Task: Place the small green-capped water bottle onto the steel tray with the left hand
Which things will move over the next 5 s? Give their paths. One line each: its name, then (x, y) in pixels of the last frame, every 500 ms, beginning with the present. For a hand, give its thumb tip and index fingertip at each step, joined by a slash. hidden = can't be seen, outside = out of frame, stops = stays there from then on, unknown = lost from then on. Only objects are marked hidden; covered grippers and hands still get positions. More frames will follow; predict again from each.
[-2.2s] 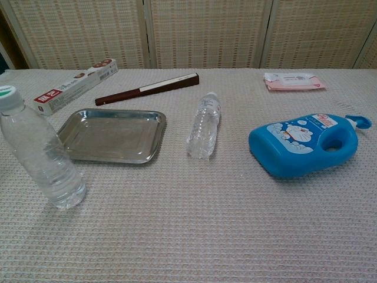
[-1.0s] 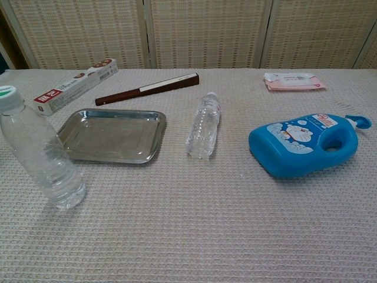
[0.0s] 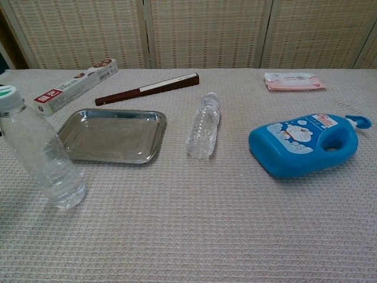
green-capped clear water bottle: (41, 153) (42, 153) (45, 154) (53, 155) (47, 157) hidden hidden (15, 80) (23, 72) (0, 65) (34, 65)
left robot hand: outside (15, 150)/(35, 101) (37, 160)/(52, 107) (52, 160)/(67, 116) (54, 156)/(67, 132) outside outside (2, 67)/(14, 55) (5, 61)/(19, 45) (4, 81)/(14, 57) (8, 42)/(25, 29)

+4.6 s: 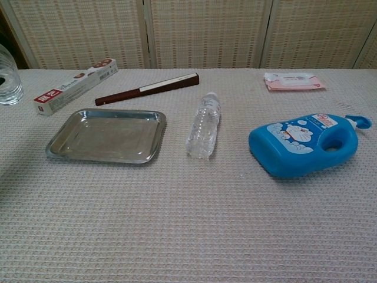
green-capped clear water bottle: (0, 65) (42, 65) (35, 53) (41, 84) (39, 38) (42, 78) (47, 57) (72, 61) (94, 85) (96, 99) (92, 99)
left robot hand: (5, 80)/(14, 57) (9, 33)/(27, 22) (31, 38)/(45, 26) (46, 80)/(61, 69) (39, 26)/(51, 16) (48, 76)/(63, 66) (50, 50)/(64, 37) (77, 58)/(90, 44) (102, 84)/(112, 71) (104, 97)/(112, 86) (98, 103)/(105, 76)

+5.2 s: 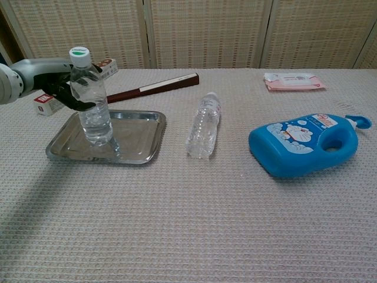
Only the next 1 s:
green-capped clear water bottle: (91, 99) (94, 93) (85, 93)
left robot hand: (95, 104)/(102, 71) (88, 108)/(97, 77) (67, 107)/(80, 71)

